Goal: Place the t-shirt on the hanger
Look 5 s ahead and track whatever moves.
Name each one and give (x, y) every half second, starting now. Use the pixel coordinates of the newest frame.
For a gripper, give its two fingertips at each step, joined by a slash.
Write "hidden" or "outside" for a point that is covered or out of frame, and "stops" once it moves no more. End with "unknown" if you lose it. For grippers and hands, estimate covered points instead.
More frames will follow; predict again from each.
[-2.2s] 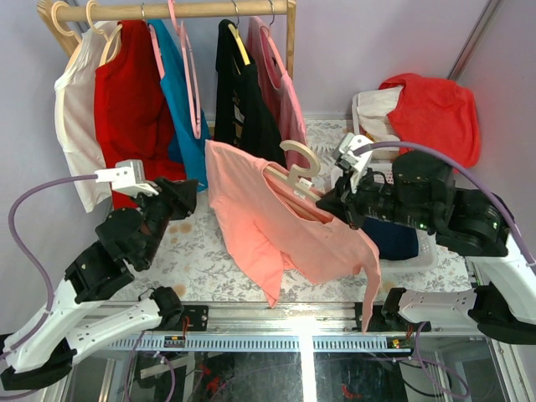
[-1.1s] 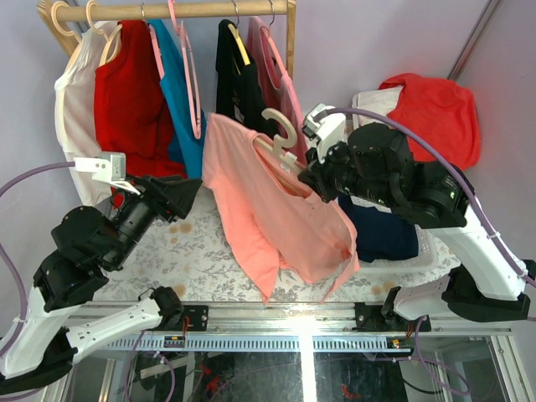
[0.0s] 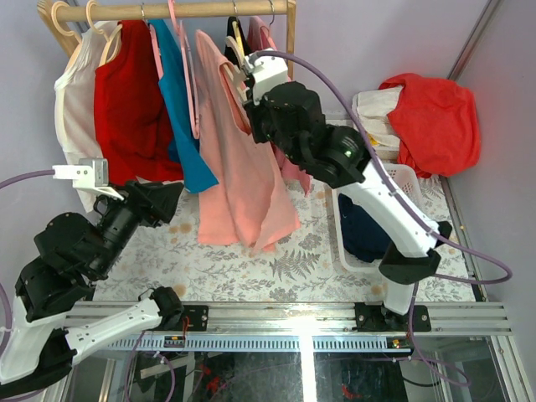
salmon pink t-shirt: (239, 155) (228, 137) (225, 128) (227, 124) (227, 121) (226, 121) (225, 121) (226, 122) (228, 124) stops
beige hanger: (239, 78) (221, 60) (218, 48) (226, 41) (230, 38) (227, 39) (223, 39) (223, 40) stops
left gripper: (183, 184)/(163, 183) (176, 186)/(155, 185) (173, 188)/(152, 186) (175, 186)/(154, 185) (178, 183)/(156, 183) (175, 183)/(154, 183) (173, 185)/(152, 183) (171, 187)/(150, 185) (170, 189)/(149, 188) (177, 193)/(144, 188) (188, 198)/(139, 188)
right gripper: (244, 106)/(249, 102) (222, 93)/(228, 89) (219, 82)/(225, 79) (228, 69)/(234, 65) (233, 60)/(239, 54) (229, 59)/(237, 53) (225, 61)/(235, 52) (226, 59)/(238, 49) (233, 51)/(248, 40) (268, 101)/(288, 85) (305, 179)/(325, 158)

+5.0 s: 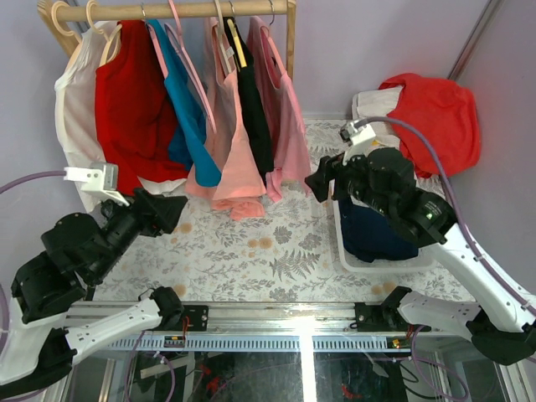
left gripper: (188, 198)/(139, 188) (186, 210)/(136, 201) (186, 218)/(138, 209) (193, 220)/(148, 209) (198, 221)/(157, 209) (201, 221)/(161, 208) (212, 217)/(177, 201) (226, 211)/(196, 193) (233, 213)/(204, 194) (236, 221)/(207, 202) (240, 223)/(211, 203)
right gripper: (306, 180)/(325, 158) (303, 194)/(318, 170) (302, 205)/(315, 180) (307, 210)/(321, 186) (306, 213)/(318, 189) (307, 214)/(318, 189) (307, 216)/(316, 190) (323, 208)/(331, 179) (340, 202)/(351, 172) (343, 208)/(358, 183) (351, 207)/(358, 199)

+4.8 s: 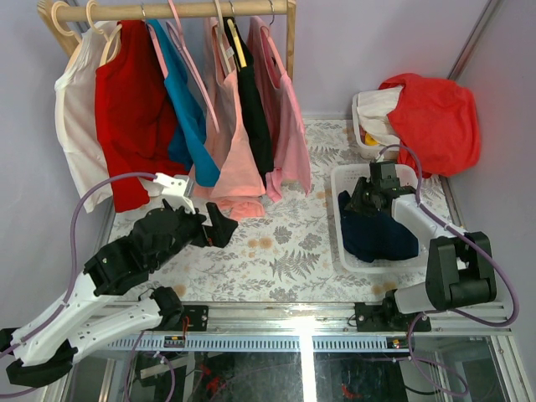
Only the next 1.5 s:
left gripper: (238, 223)/(210, 203) (244, 224)/(215, 202) (250, 224)/(221, 202) (250, 223)/(219, 201)
right gripper: (346, 209)/(358, 192) (358, 193)/(363, 191) (361, 178)/(371, 184) (352, 191)/(372, 203)

